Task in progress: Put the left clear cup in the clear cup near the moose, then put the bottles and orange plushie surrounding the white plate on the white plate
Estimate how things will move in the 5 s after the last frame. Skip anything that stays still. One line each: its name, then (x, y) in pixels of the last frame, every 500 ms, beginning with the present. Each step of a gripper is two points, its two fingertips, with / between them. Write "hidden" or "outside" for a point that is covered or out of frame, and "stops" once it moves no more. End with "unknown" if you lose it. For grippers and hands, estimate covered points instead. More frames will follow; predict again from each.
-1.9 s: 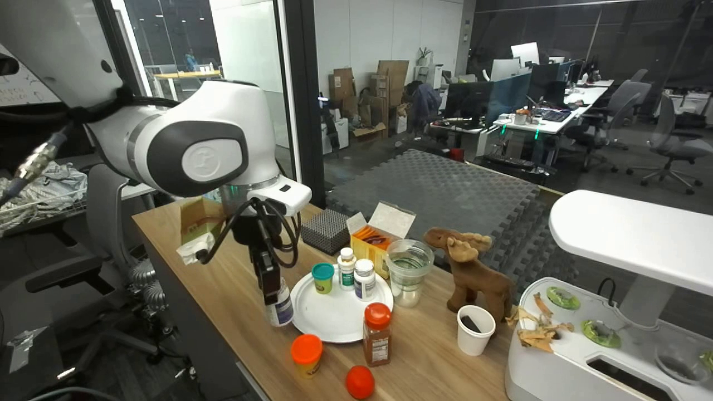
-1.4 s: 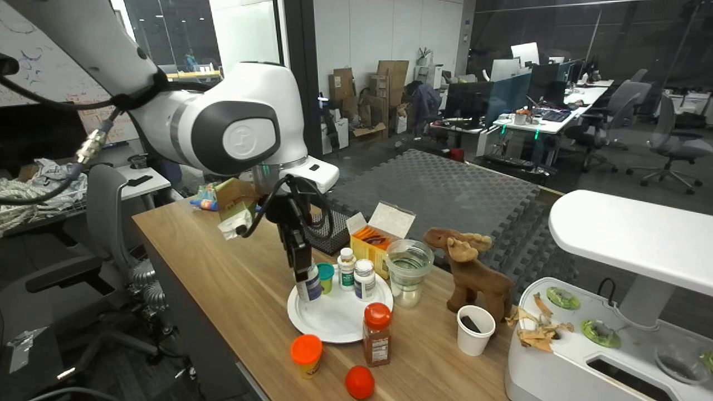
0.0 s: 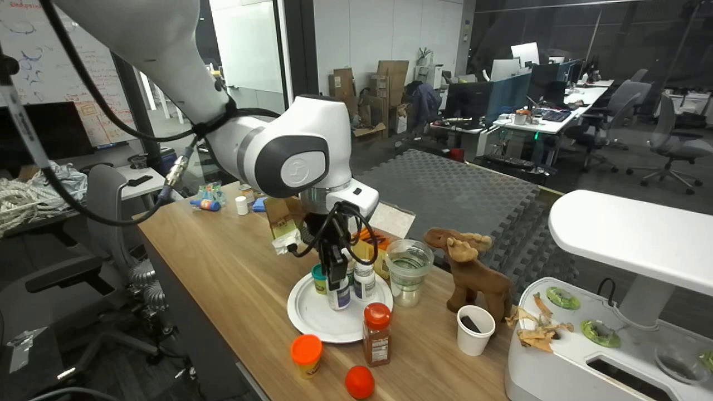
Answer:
spice bottle with red cap: (377, 334) (377, 334) (377, 334) (377, 334) (377, 334) (377, 334) (377, 335) (377, 336) (378, 337) (367, 300) (353, 279)
gripper: (334, 288)/(327, 275) (336, 288)/(329, 274) (340, 285)/(327, 259) (343, 290)/(328, 261) (371, 325)/(354, 289) (378, 337)/(360, 298) (370, 335)/(355, 296) (375, 341)/(366, 314) (375, 340)/(368, 318) (367, 302)/(357, 284) (348, 271)/(338, 258)

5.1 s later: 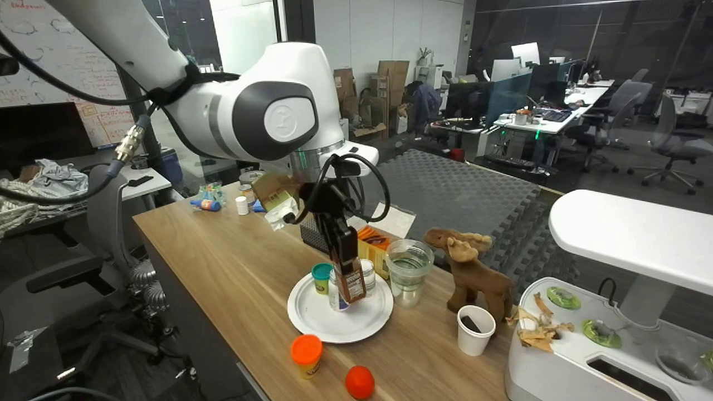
spice bottle with red cap: (349, 275) (349, 282) (352, 289) (359, 296) stops
gripper: (347, 272)/(337, 259) (348, 281)/(338, 268) (350, 291)/(341, 276) (359, 296)/(349, 281) (358, 298)/(348, 283) (365, 300)/(347, 271) (351, 305)/(336, 270) (292, 344)/(289, 301) (290, 370)/(292, 325) (307, 367)/(308, 325) (305, 368)/(306, 343)

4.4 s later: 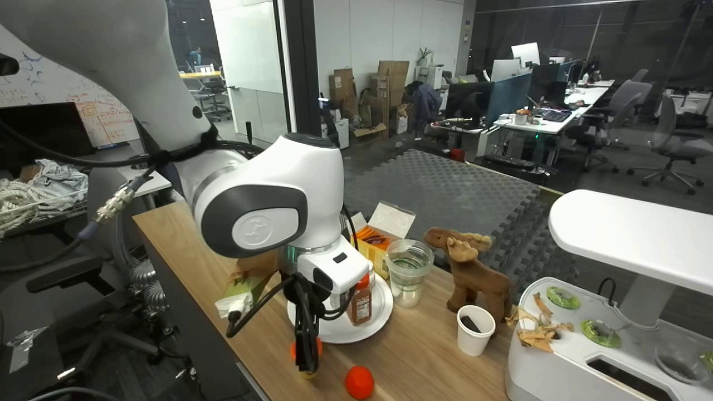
yellow tub with orange lid: (306, 354) (305, 352) (303, 349) (304, 308) (314, 290) (313, 290) (310, 292) stops
gripper: (306, 367)/(307, 324) (305, 368)/(306, 343) (303, 364)/(304, 339) (305, 319)/(304, 298) (316, 294)/(312, 277) (320, 295)/(314, 279) (316, 303)/(311, 286) (311, 301)/(305, 284) (317, 305)/(306, 276) (317, 339)/(310, 301) (321, 380)/(326, 330)

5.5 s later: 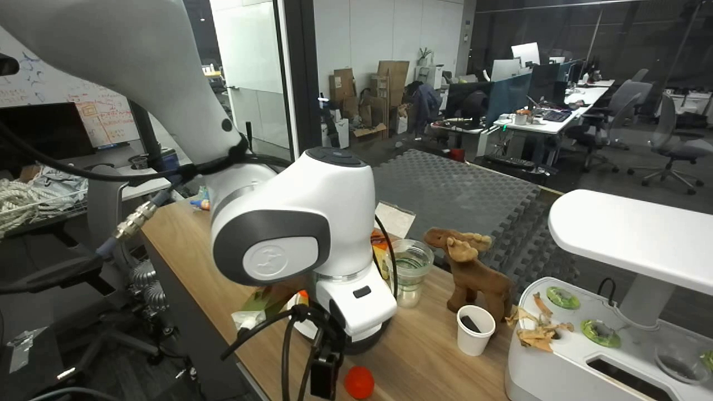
round orange plushie: (359, 382) (359, 382) (359, 382) (358, 380) (358, 379) (347, 343) (328, 314) (316, 309) (322, 314) stops
gripper: (328, 395)/(343, 344) outside/(361, 353) (352, 400)/(371, 353) outside/(363, 367) (348, 393)/(357, 369) (344, 368)/(354, 344) (317, 320)/(323, 300) (308, 317)/(311, 297) (311, 319)/(314, 285) (313, 315)/(314, 276) (284, 301)/(273, 269)

